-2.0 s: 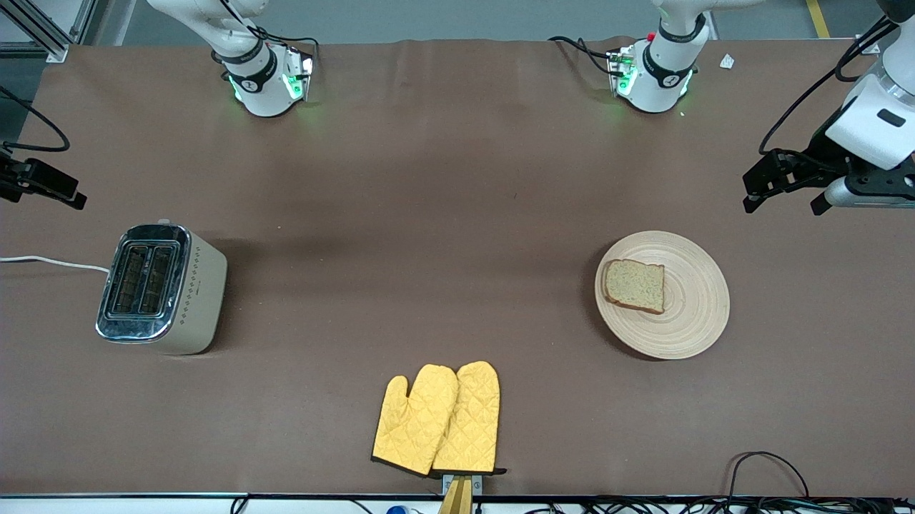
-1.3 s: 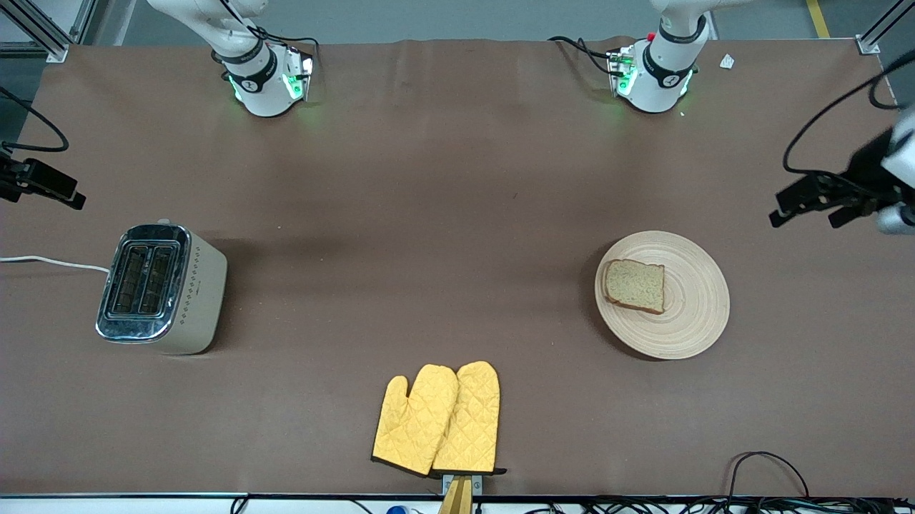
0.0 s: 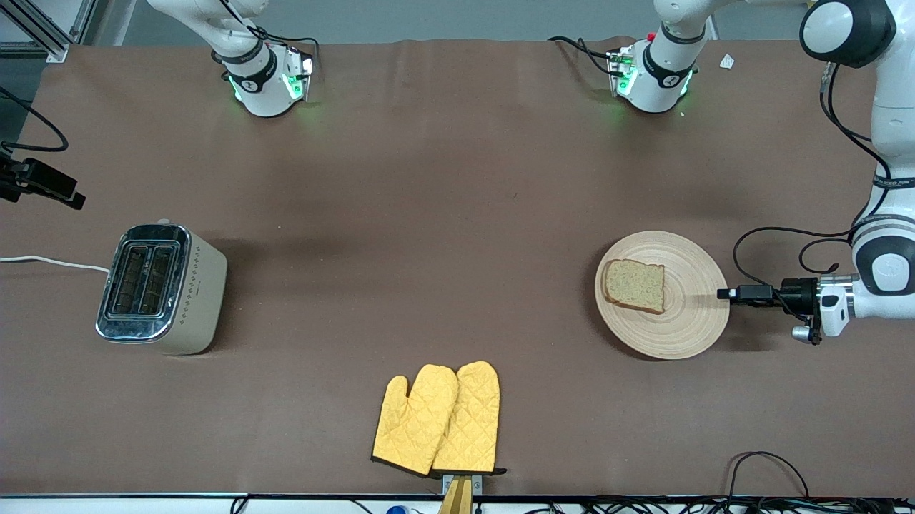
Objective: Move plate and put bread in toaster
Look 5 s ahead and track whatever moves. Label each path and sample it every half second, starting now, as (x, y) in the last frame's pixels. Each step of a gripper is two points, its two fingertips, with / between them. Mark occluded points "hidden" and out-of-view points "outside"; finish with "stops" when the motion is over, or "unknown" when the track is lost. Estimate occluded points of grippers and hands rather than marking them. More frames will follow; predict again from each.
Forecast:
round wooden plate: (662, 294) (659, 295) (601, 292) (469, 286) (384, 281) (369, 278) (357, 276) stops
slice of bread: (635, 286) (631, 286) (574, 280) (444, 273) (362, 272) (349, 269) (339, 267) stops
robot's left gripper: (718, 295)/(728, 301) (713, 299)/(716, 302) (677, 311)/(678, 312) (522, 303)/(524, 304) (415, 281)/(417, 283) (405, 286)/(414, 289) (448, 305)/(469, 314) (577, 322)/(601, 339) (668, 304)/(713, 333) (751, 247)/(817, 266) (752, 223)/(815, 234)
robot's right gripper: (22, 196)/(81, 204) (22, 197)/(81, 204) (20, 197)/(79, 204) (19, 207)/(76, 214) (31, 215)/(87, 216) (159, 257)/(201, 265) (277, 253)/(312, 264) (290, 254)/(310, 263) (298, 257)/(311, 263) stops

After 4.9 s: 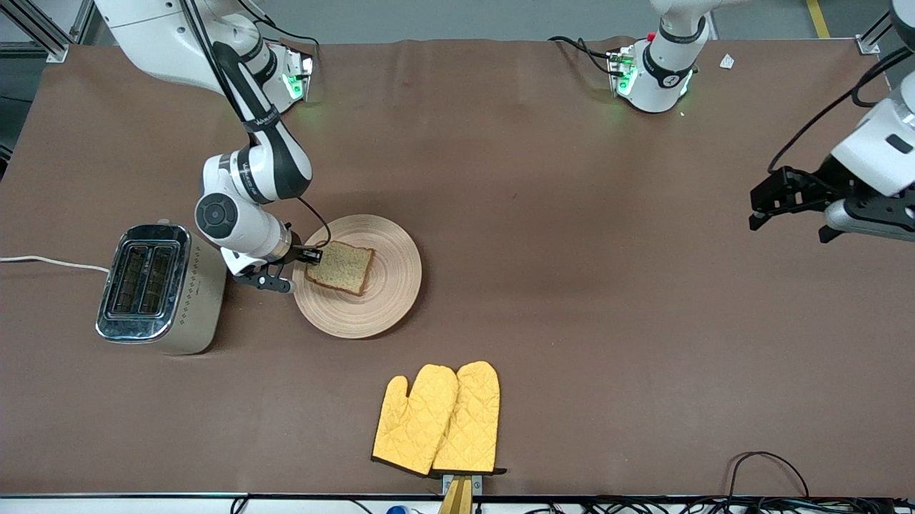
slice of bread: (340, 267) (340, 267) (339, 266) (338, 266) (304, 268) (233, 273) (163, 277) (144, 284) (143, 286) hidden hidden
robot's left gripper: (755, 226)/(818, 238) (744, 202)/(808, 213) (750, 196)/(815, 206) (752, 196)/(816, 206) (753, 193)/(818, 203) stops
robot's right gripper: (303, 257)/(317, 260) (307, 258)/(317, 260) (308, 258)/(317, 260) (312, 261)/(314, 261) (282, 259)/(283, 260) (161, 253)/(163, 253) (121, 251)/(123, 251) (106, 260)/(108, 260) (101, 261)/(103, 261) (102, 260)/(104, 260) (116, 266)/(122, 266)

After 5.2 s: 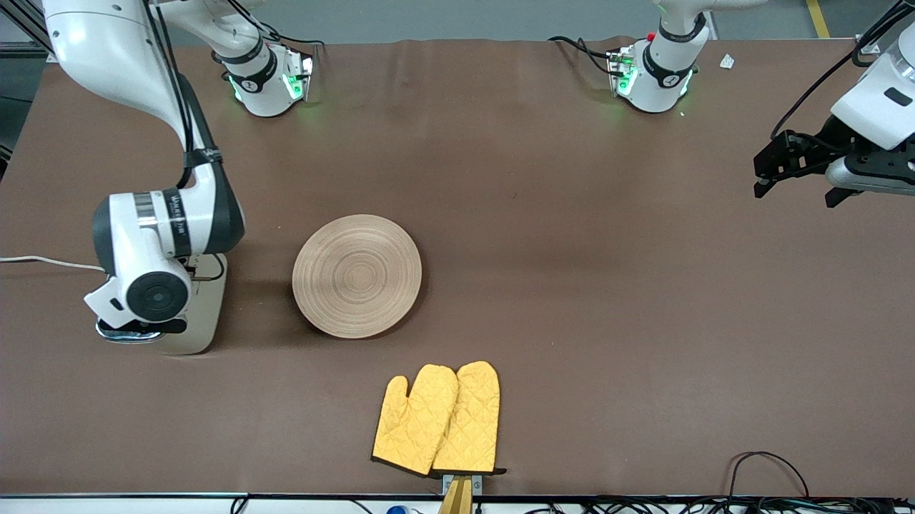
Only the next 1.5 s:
robot's right gripper: (141, 262)/(156, 264) (90, 250)/(149, 264) (12, 178)/(65, 197) (35, 187)/(84, 201)

